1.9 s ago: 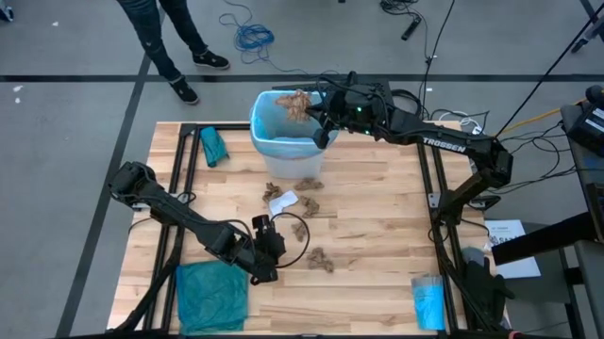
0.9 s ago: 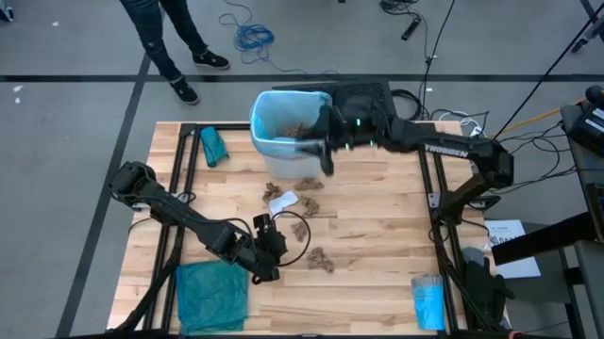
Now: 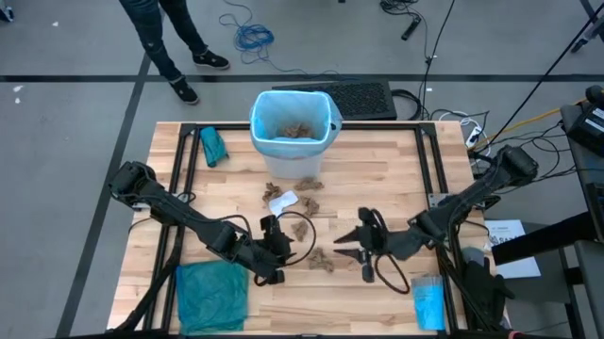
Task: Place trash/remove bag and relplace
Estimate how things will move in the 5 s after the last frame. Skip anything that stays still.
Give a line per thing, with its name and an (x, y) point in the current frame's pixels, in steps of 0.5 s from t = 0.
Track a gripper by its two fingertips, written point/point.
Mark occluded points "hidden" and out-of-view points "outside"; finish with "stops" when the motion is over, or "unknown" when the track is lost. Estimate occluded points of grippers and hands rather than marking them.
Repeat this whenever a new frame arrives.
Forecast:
brown crumpled paper wad: (299, 231) (299, 231) (299, 231) hidden hidden hidden (299, 231) (299, 231) (300, 231) (306, 228) (307, 213)
robot's left gripper: (295, 242)/(296, 254) (301, 236)/(303, 246) (302, 230)/(304, 240) (302, 225)/(305, 234) (302, 227)/(305, 236) (301, 228)/(304, 237) (303, 228)/(305, 237) (303, 227)/(306, 237) (304, 231)/(305, 233) (311, 234)/(311, 234) (311, 215)/(311, 215)

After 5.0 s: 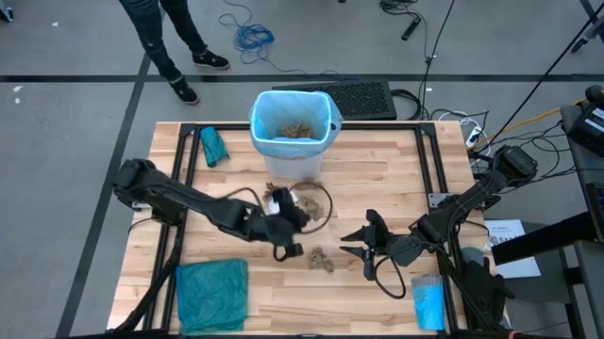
brown crumpled paper wad: (307, 213) (305, 162) (299, 116) (293, 108) (291, 111) (290, 112) (290, 113) (290, 113) (292, 116) (296, 126) (298, 131)
robot's left gripper: (311, 215)/(311, 215) (308, 159)/(308, 159) (298, 116)/(298, 116) (291, 115)/(291, 115) (290, 118)/(290, 119) (287, 115)/(289, 118) (287, 116)/(288, 118) (287, 116)/(289, 119) (289, 119)/(291, 121) (289, 118)/(293, 124) (288, 117)/(294, 125)

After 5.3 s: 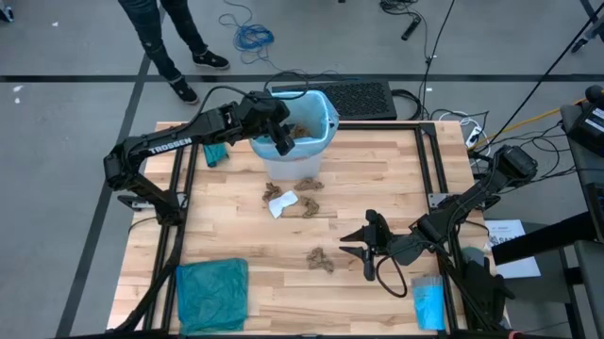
robot's left gripper: (289, 116)/(294, 124) (297, 115)/(302, 125) (309, 158)/(311, 170) (316, 204)/(316, 216) (304, 209)/(305, 220) (307, 222)/(308, 233) (307, 223)/(308, 234) (316, 250)/(315, 261) (314, 256)/(313, 267) (319, 258)/(318, 268) (320, 254)/(320, 264)
robot's right gripper: (339, 247)/(340, 240) (339, 247)/(340, 240) (339, 247)/(340, 240) (340, 247)/(340, 240) (343, 250)/(344, 243) (354, 247)/(355, 240) stops

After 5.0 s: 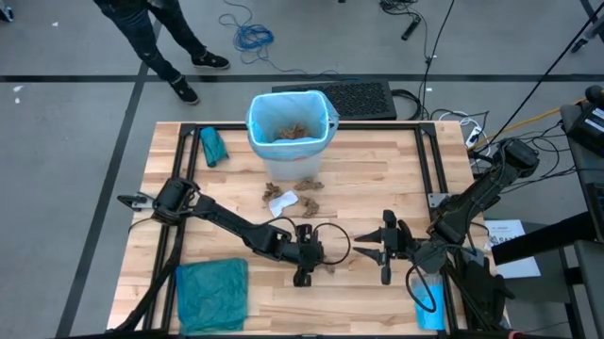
brown crumpled paper wad: (320, 260) (320, 261) (321, 258) (318, 253) (310, 218) (301, 158) (293, 114) (289, 116) (288, 125) (286, 133) (285, 134)
robot's left gripper: (320, 254)/(320, 264) (320, 257)/(319, 267) (321, 252)/(321, 262) (320, 256)/(320, 257) (312, 233)/(312, 233) (297, 147)/(298, 147) (287, 110)/(287, 110) (286, 117)/(286, 117) (284, 116)/(288, 122) (283, 115)/(290, 125) (285, 114)/(292, 124)

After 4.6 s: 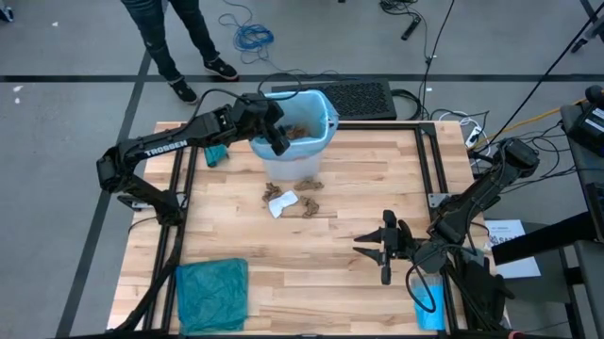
robot's left gripper: (284, 116)/(291, 127) (284, 108)/(292, 119) (291, 129)/(296, 141) (286, 193)/(286, 209) (281, 232)/(280, 248) stops
robot's right gripper: (353, 247)/(354, 241) (353, 247)/(354, 241) (351, 247)/(352, 241) (321, 229)/(322, 223) (316, 210)/(318, 206) (312, 209)/(314, 205) (310, 214)/(310, 214) (310, 214)/(310, 213) (312, 207)/(319, 199) (313, 206)/(319, 199) (308, 209)/(314, 202)

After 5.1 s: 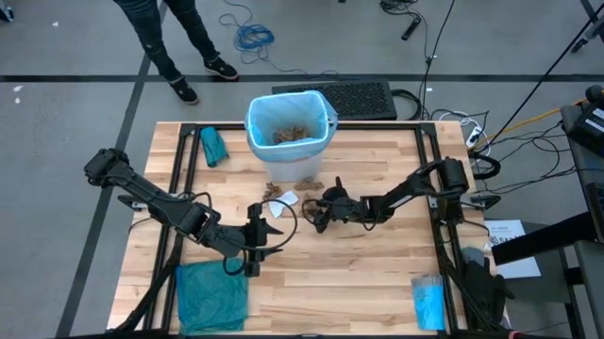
brown crumpled paper wad: (309, 206) (306, 216) (306, 200) (297, 151) (289, 117) (286, 132) stops
robot's left gripper: (284, 235)/(283, 250) (282, 237)/(282, 252) (268, 248)/(267, 264) (271, 243)/(272, 258) (276, 246)/(277, 260) (277, 246)/(278, 261) (279, 241)/(280, 256) (291, 230)/(293, 245) (310, 228)/(311, 242) (316, 211)/(318, 225) (317, 205)/(319, 218)
robot's right gripper: (307, 210)/(313, 203) (307, 217)/(307, 217) (307, 196)/(307, 196) (297, 125)/(297, 125) (291, 117)/(292, 116) (287, 118)/(293, 109) (319, 159)/(320, 148) (337, 206)/(339, 193) (352, 222)/(357, 211) (357, 231)/(361, 221) (359, 228)/(364, 218)

